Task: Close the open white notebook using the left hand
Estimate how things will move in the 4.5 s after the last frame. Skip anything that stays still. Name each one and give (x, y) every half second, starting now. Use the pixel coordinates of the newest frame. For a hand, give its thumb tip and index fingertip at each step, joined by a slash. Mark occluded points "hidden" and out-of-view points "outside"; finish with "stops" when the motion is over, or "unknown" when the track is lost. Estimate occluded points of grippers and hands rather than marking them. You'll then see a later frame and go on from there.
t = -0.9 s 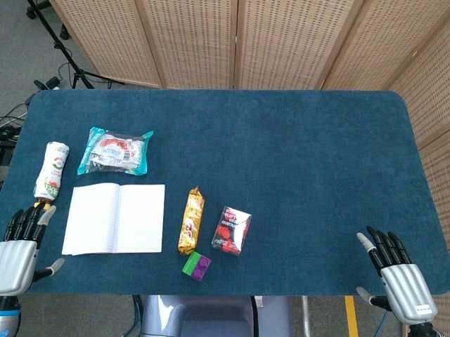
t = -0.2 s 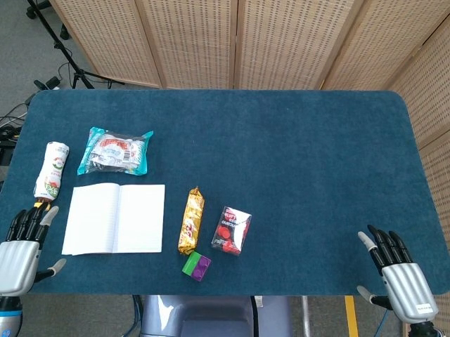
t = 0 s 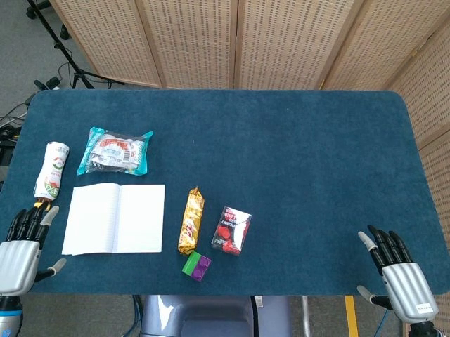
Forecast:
white notebook: (115, 219) (115, 219) (115, 219) (115, 219) (115, 219) (115, 219) (115, 219) (117, 216) (123, 209) (126, 204)
left robot hand: (65, 260)/(57, 208) (65, 262)/(60, 211) (70, 262)/(70, 213) (77, 258)/(77, 211) (80, 258)/(81, 211) (80, 257)/(81, 210) (79, 255)/(80, 209) (79, 250)/(81, 206) (86, 242)/(85, 199) (91, 237)/(88, 195)

